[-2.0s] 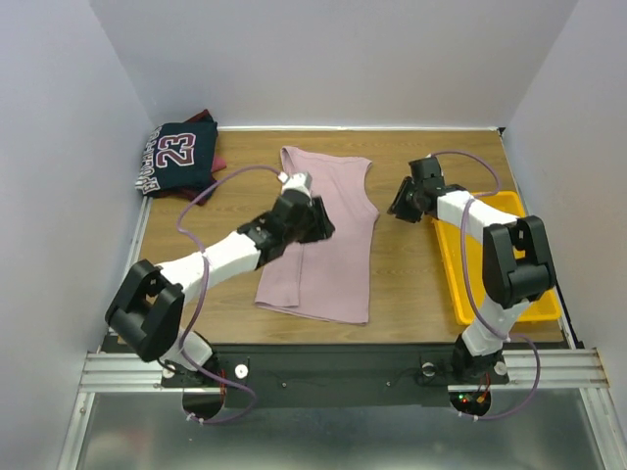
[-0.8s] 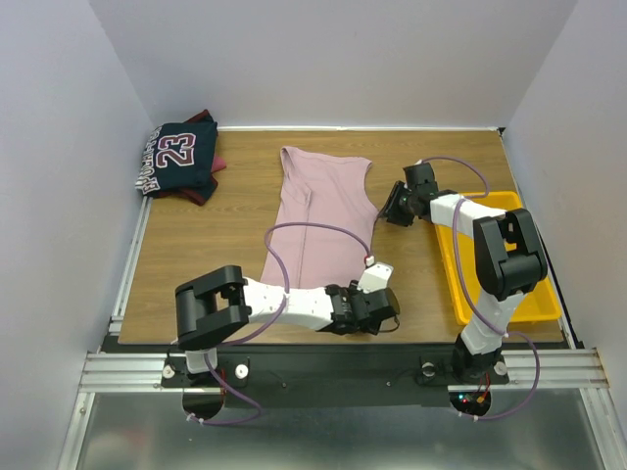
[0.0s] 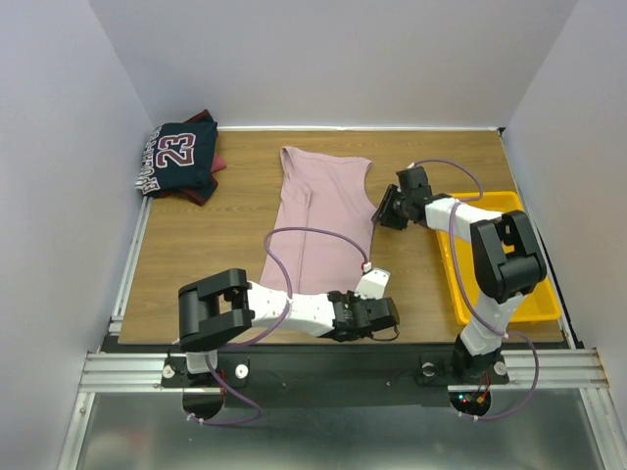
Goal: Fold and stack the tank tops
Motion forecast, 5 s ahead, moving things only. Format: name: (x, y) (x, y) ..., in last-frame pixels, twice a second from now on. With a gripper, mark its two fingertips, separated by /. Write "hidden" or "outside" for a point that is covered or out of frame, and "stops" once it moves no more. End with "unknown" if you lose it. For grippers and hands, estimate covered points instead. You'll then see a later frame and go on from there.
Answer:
robot's left gripper: (362, 321)/(363, 321) (365, 322)/(365, 322) (367, 323)/(367, 323) (374, 326)/(374, 326) (355, 312)/(355, 312) (326, 304)/(327, 304) (316, 305)/(316, 305) (312, 310)/(312, 310) (306, 306)/(316, 304) (326, 290)/(330, 291) (345, 302)/(346, 302)
robot's right gripper: (371, 219)/(380, 223) (373, 217)/(382, 221) (376, 216)/(379, 218) (387, 217)/(388, 217) (373, 197)/(373, 197) (339, 193)/(339, 193) (329, 196)/(330, 196) (325, 198)/(325, 198) (318, 196)/(334, 199) (343, 174)/(360, 179) (346, 189)/(361, 192)

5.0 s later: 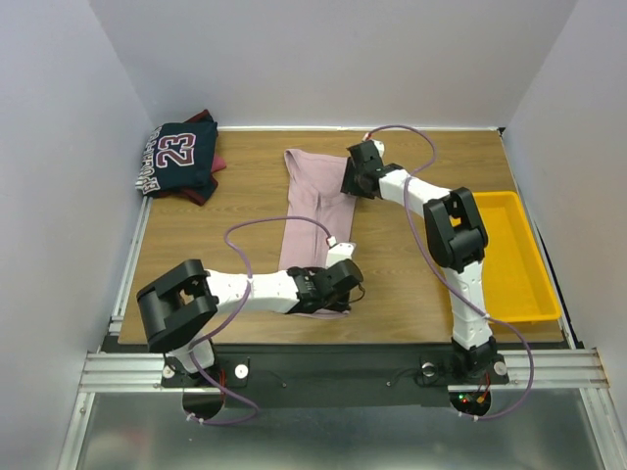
robot's left gripper: (345, 301)/(346, 301) (349, 311)/(350, 311) (349, 316)/(350, 317) (341, 293)/(341, 293) (322, 296)/(323, 296) (323, 296)/(324, 296) (325, 298)/(325, 298) (327, 311)/(328, 311) (322, 301)/(328, 301) (266, 284)/(284, 276) (269, 317)/(287, 310)
robot's right gripper: (346, 188)/(362, 192) (355, 188)/(357, 189) (357, 185)/(360, 186) (352, 186)/(372, 188) (353, 193)/(365, 194) (353, 203)/(361, 203) (357, 201)/(364, 202) (354, 202)/(371, 202) (354, 189)/(377, 191) (356, 236)/(378, 239) (359, 316)/(379, 320)

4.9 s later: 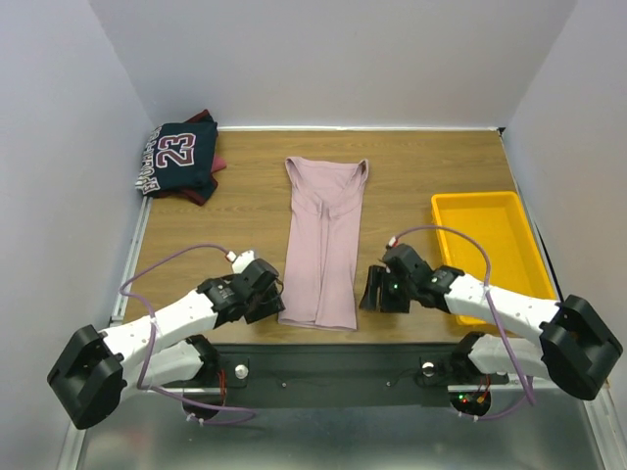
pink tank top: (323, 242) (323, 242) (323, 242) (323, 245) (321, 252) (319, 257) (319, 243) (318, 233) (317, 228) stops
robot's left gripper: (266, 314)/(284, 306) (279, 319)/(293, 313) (284, 322)/(287, 321) (286, 325)/(288, 324) (293, 332)/(295, 332) (298, 344)/(299, 344) (299, 289)/(300, 289) (293, 259)/(294, 258) (290, 238)/(292, 238) (289, 233)/(291, 233) (283, 226)/(297, 220)
robot's right gripper: (359, 307)/(379, 310) (350, 322)/(370, 328) (341, 329)/(358, 336) (345, 322)/(358, 329) (354, 323)/(356, 324) (363, 329)/(364, 329) (357, 278)/(359, 279) (354, 250)/(355, 250) (349, 231)/(351, 231) (346, 224)/(348, 224) (335, 215)/(356, 218)

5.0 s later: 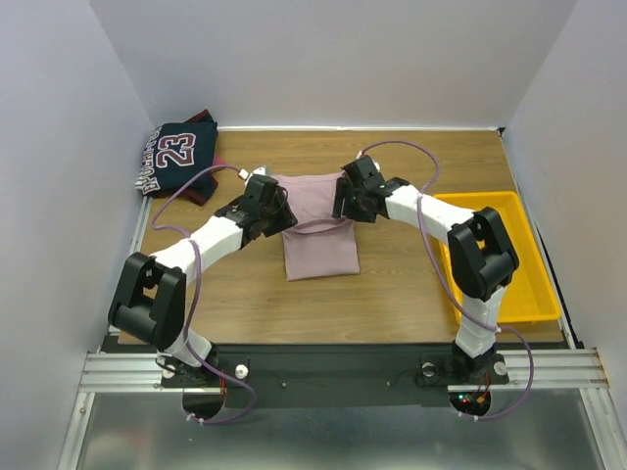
pink tank top: (317, 227) (317, 227) (317, 227) (321, 231) (327, 251) (329, 258) stops
robot's left gripper: (283, 226)/(297, 220) (295, 238)/(295, 238) (303, 232)/(304, 232) (305, 241)/(307, 240) (302, 268)/(304, 266) (264, 210)/(265, 210) (282, 208)/(282, 208) (291, 207)/(291, 207) (294, 204)/(294, 203) (297, 203)/(298, 203) (300, 202)/(300, 202)
robot's right gripper: (335, 215)/(356, 218) (332, 218)/(348, 219) (331, 231)/(346, 232) (337, 242)/(352, 242) (346, 270)/(363, 270) (324, 224)/(339, 225) (329, 220)/(344, 221) (347, 217)/(361, 218) (377, 206)/(390, 210) (372, 212)/(383, 215) (365, 204)/(374, 208)

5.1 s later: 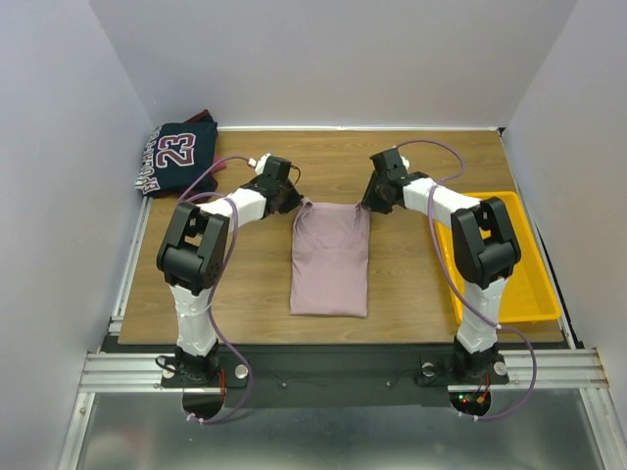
pink tank top: (330, 258) (330, 258) (330, 254) (329, 247) (330, 245) (330, 245) (330, 245) (330, 245) (330, 245) (330, 245) (324, 265)
robot's left gripper: (301, 202)/(301, 202) (306, 203)/(306, 203) (309, 201)/(309, 200) (295, 188)/(296, 188) (297, 180)/(303, 176) (281, 193)/(285, 190) (289, 287)/(304, 282) (288, 306)/(302, 299) (295, 301)/(306, 295) (302, 299)/(302, 299) (305, 312)/(305, 312)
robot's right gripper: (363, 204)/(372, 208) (361, 207)/(367, 210) (358, 202)/(365, 205) (356, 195)/(365, 198) (352, 186)/(369, 191) (361, 190)/(380, 196) (363, 275)/(382, 279) (362, 294)/(378, 299) (362, 293)/(373, 297) (369, 293)/(369, 293) (360, 298)/(360, 298)

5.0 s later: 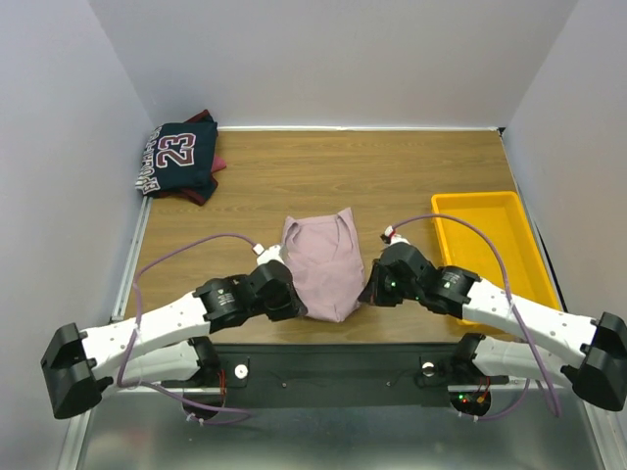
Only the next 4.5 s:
pink tank top: (323, 266) (316, 249) (312, 235) (307, 221) (306, 218) (306, 218) (316, 221) (319, 225) stops
robot's left gripper: (305, 309)/(305, 309) (281, 255)/(281, 255) (276, 209)/(276, 209) (275, 191)/(281, 186) (257, 178)/(269, 167) (274, 248)/(283, 238) (275, 217)/(283, 207) (267, 220)/(284, 205) (281, 233)/(297, 220) (283, 233)/(299, 219)
robot's right gripper: (360, 297)/(360, 297) (349, 249)/(349, 249) (353, 214)/(353, 214) (344, 192)/(358, 196) (334, 186)/(353, 188) (334, 201)/(350, 199) (346, 227)/(363, 225) (341, 223)/(362, 224) (294, 249)/(313, 239) (303, 249)/(308, 246)

